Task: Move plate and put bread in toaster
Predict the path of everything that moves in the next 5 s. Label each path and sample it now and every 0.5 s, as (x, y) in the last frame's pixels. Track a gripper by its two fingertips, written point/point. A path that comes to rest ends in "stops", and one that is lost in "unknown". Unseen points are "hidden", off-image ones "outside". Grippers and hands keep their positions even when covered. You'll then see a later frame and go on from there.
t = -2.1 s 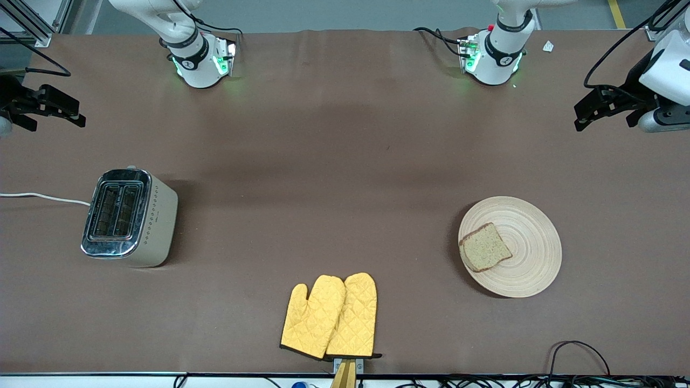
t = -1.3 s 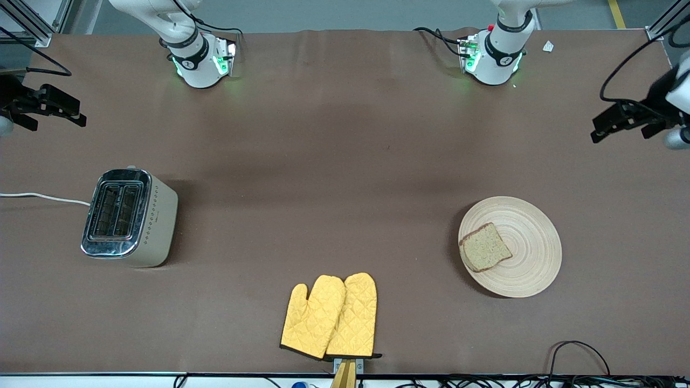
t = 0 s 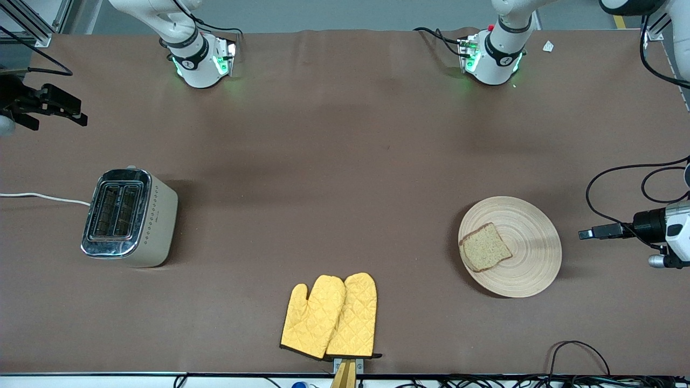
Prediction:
round wooden plate: (510, 247) (510, 247) (510, 247) (509, 246) (506, 245) (491, 236) (446, 230) (362, 208) (333, 215) (323, 221) (323, 221)
slice of bread: (485, 247) (485, 247) (485, 247) (484, 247) (482, 247) (462, 229) (418, 218) (337, 196) (308, 204) (300, 212) (300, 212)
robot's left gripper: (580, 237)/(598, 237) (572, 242)/(582, 245) (558, 241)/(565, 247) (547, 241)/(552, 246) (543, 237)/(544, 239) (531, 234)/(532, 235) (491, 231)/(491, 232) (403, 215)/(404, 216) (368, 217)/(369, 218) (360, 219)/(361, 220) (369, 226)/(379, 234)
robot's right gripper: (41, 124)/(85, 121) (41, 124)/(85, 121) (41, 123)/(85, 120) (41, 123)/(85, 120) (41, 123)/(85, 120) (41, 123)/(85, 120) (41, 123)/(85, 120) (41, 121)/(85, 117) (42, 120)/(86, 117) (79, 137)/(119, 134) (150, 156)/(187, 156)

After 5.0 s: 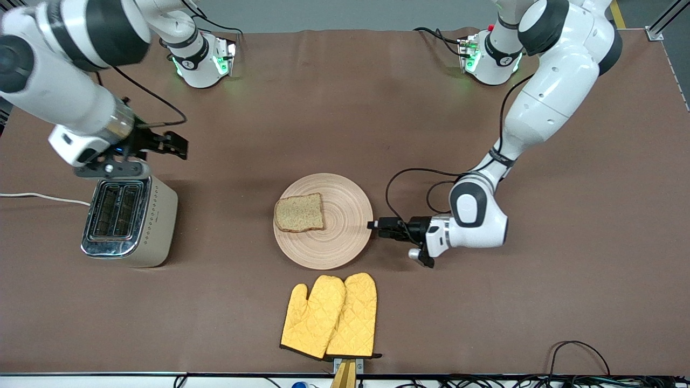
slice of bread: (300, 212) (300, 212) (300, 212) (300, 212) (300, 212) (300, 212) (302, 213) (300, 213) (270, 209) hidden hidden
robot's left gripper: (367, 225)/(377, 233) (413, 237)/(428, 247) (443, 228)/(467, 232) (500, 195)/(538, 198) (561, 179)/(610, 177) (590, 157)/(641, 152) (580, 146)/(631, 142) (588, 133)/(637, 127) stops
robot's right gripper: (147, 155)/(184, 155) (202, 188)/(235, 190) (241, 200)/(270, 203) (256, 207)/(281, 210) (269, 209)/(285, 211) (274, 209)/(287, 211) (279, 210)/(282, 211) (283, 206)/(284, 206) (250, 200)/(251, 200) (204, 189)/(205, 189) (142, 182)/(143, 183)

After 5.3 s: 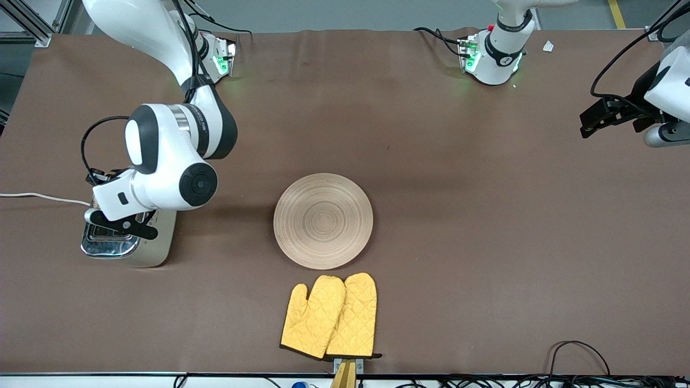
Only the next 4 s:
robot's right gripper: (104, 184)/(106, 184) (94, 190)/(96, 190) (91, 197)/(93, 198) (97, 200)/(106, 202) (107, 195)/(145, 201) (97, 180)/(140, 189) (50, 155)/(94, 167) (10, 121)/(58, 127) (23, 119)/(69, 123)

